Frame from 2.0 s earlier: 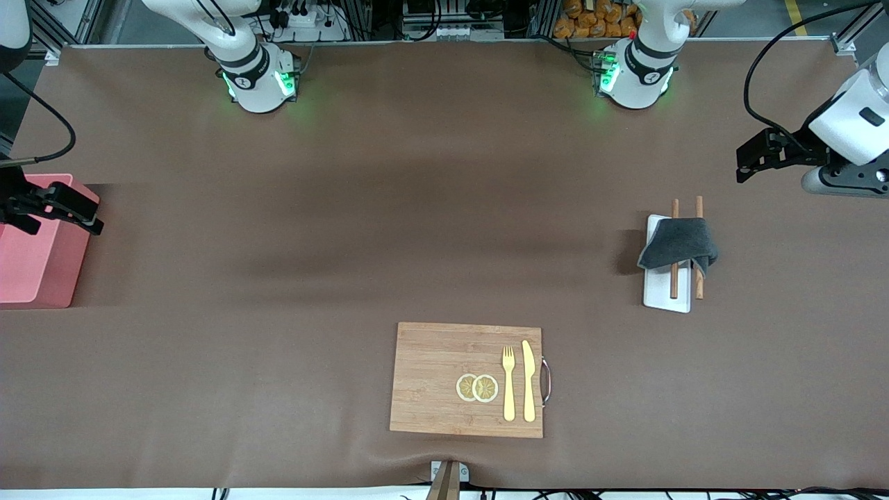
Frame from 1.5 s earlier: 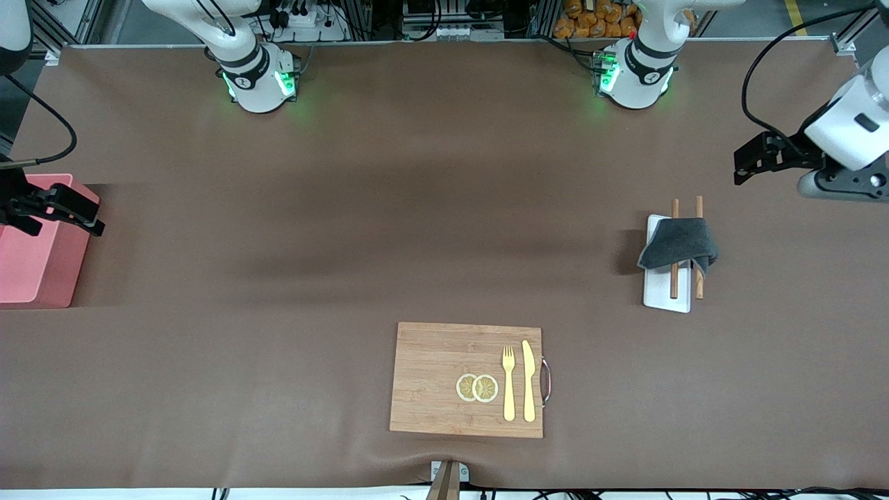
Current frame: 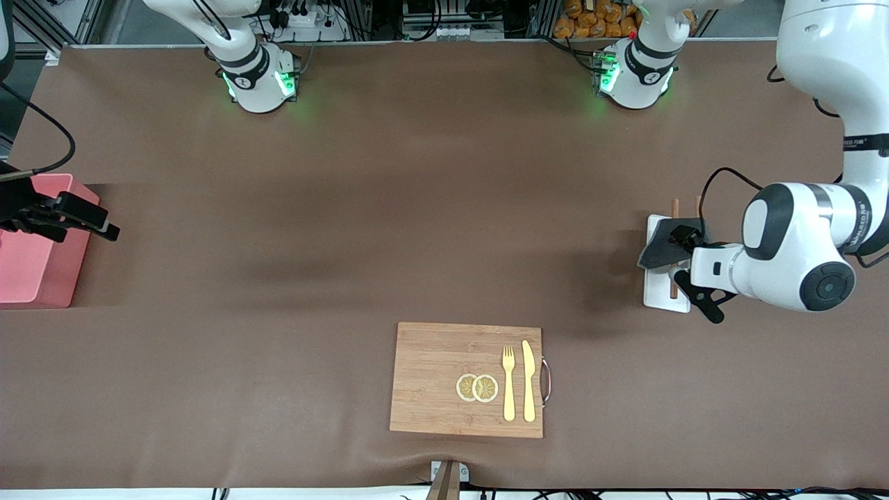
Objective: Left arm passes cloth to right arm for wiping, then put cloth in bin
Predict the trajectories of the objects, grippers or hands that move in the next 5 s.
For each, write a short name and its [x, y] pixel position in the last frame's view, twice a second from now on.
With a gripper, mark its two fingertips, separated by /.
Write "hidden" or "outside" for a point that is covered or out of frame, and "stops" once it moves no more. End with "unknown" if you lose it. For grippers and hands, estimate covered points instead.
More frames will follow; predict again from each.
dark grey cloth: [678, 243] [678, 243] [676, 242] [675, 242] [675, 241] [677, 246] [666, 250] [618, 248] [545, 247] [467, 247] [393, 247]
robot's left gripper: [672, 239]/[698, 269] [665, 236]/[690, 264] [662, 235]/[685, 263] [664, 239]/[679, 256] [670, 247]/[671, 247] [683, 253]/[684, 253] [684, 252]/[685, 252] [631, 243]/[632, 243] [535, 241]/[536, 241] [422, 242]/[423, 242] [397, 237]/[398, 237]
robot's right gripper: [67, 237]/[116, 236] [92, 228]/[139, 231] [106, 231]/[151, 236] [123, 226]/[166, 235] [128, 227]/[171, 236] [134, 224]/[176, 236] [170, 210]/[200, 235] [232, 191]/[256, 227] [292, 189]/[313, 230] [358, 196]/[373, 240] [375, 215]/[386, 260]

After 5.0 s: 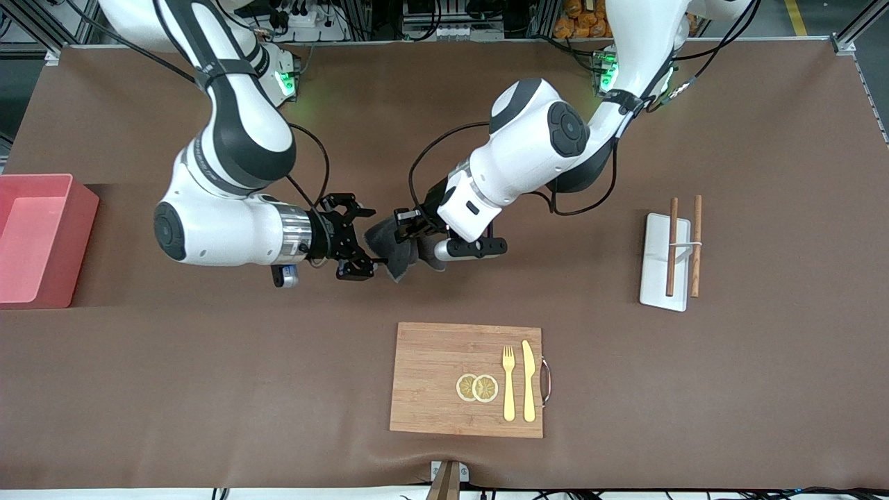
dark grey cloth: [393, 247] [398, 247] [403, 249] [360, 248] [297, 256] [249, 262] [180, 268] [110, 273] [142, 276] [233, 271] [268, 269]
robot's left gripper: [397, 237]/[398, 237] [395, 236]/[396, 236] [392, 242]/[409, 242] [440, 280]/[479, 275] [572, 304]/[613, 290] [677, 290]/[718, 272] [764, 254]/[814, 242] [796, 176]/[857, 175] [769, 153]/[832, 162] stops
robot's right gripper: [374, 214]/[385, 259] [406, 231]/[411, 255] [404, 246]/[404, 248] [341, 248]/[341, 249] [283, 258]/[284, 259] [236, 272]/[237, 272] [136, 282]/[137, 282] [68, 283]/[70, 282] [132, 290]/[134, 290] [224, 288]/[225, 288] [308, 271]/[310, 271]

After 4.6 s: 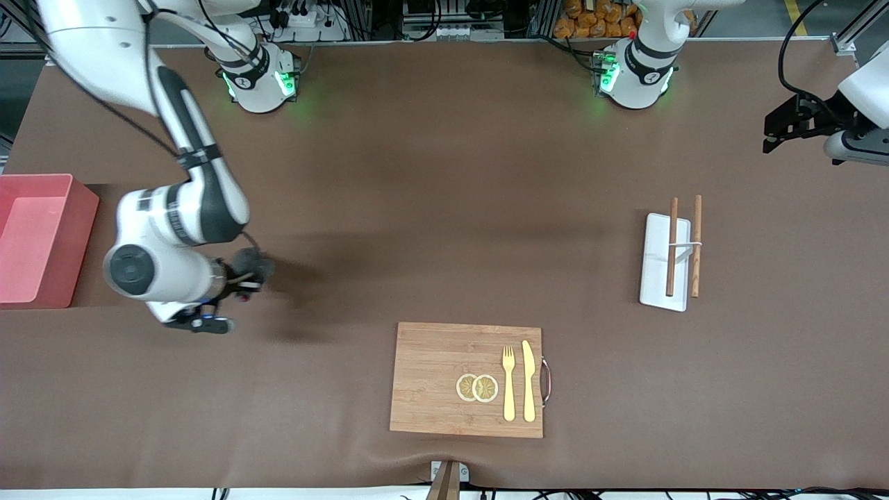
dark grey cloth: [253, 269] [272, 269] [290, 269] [240, 269] [124, 253] [19, 231] [4, 236] [13, 261] [17, 274] stops
robot's left gripper: [767, 149]/[831, 159] [768, 150]/[832, 158] [753, 156]/[816, 160] [750, 162]/[812, 166] [739, 170]/[800, 176] [739, 176]/[799, 181] [740, 180]/[800, 184] [741, 181]/[801, 186] [740, 182]/[801, 186] [746, 183]/[806, 186] [750, 183]/[811, 186]
robot's right gripper: [247, 284]/[249, 284] [320, 269]/[321, 269] [312, 274]/[313, 274] [235, 286]/[236, 286] [108, 268]/[109, 268] outside outside outside outside/[4, 273] [14, 288]/[63, 274] [51, 265]/[101, 256]

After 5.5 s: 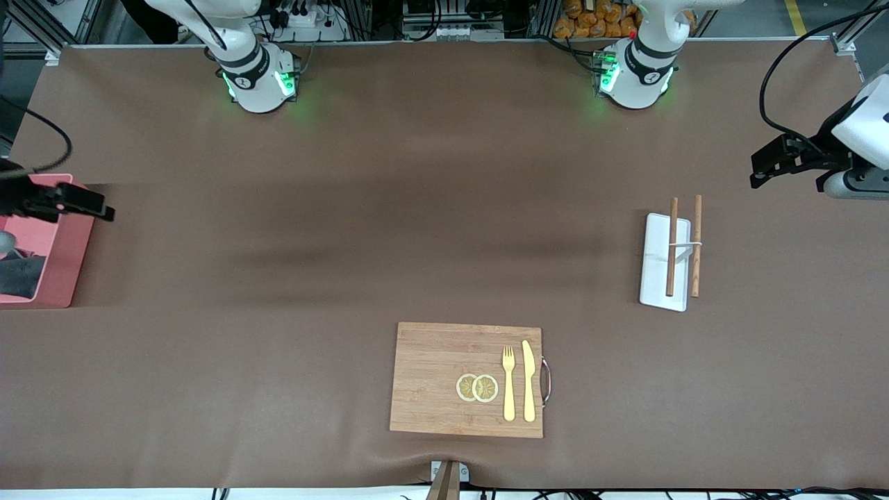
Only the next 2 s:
robot's left gripper: [755, 184]/[815, 186] [756, 184]/[817, 187] [757, 185]/[818, 187] [762, 186]/[823, 187] [772, 186]/[834, 187]
robot's right gripper: [61, 218]/[112, 217] [28, 197]/[79, 199] [24, 196]/[77, 196] [36, 197]/[91, 196] [20, 191]/[79, 189]

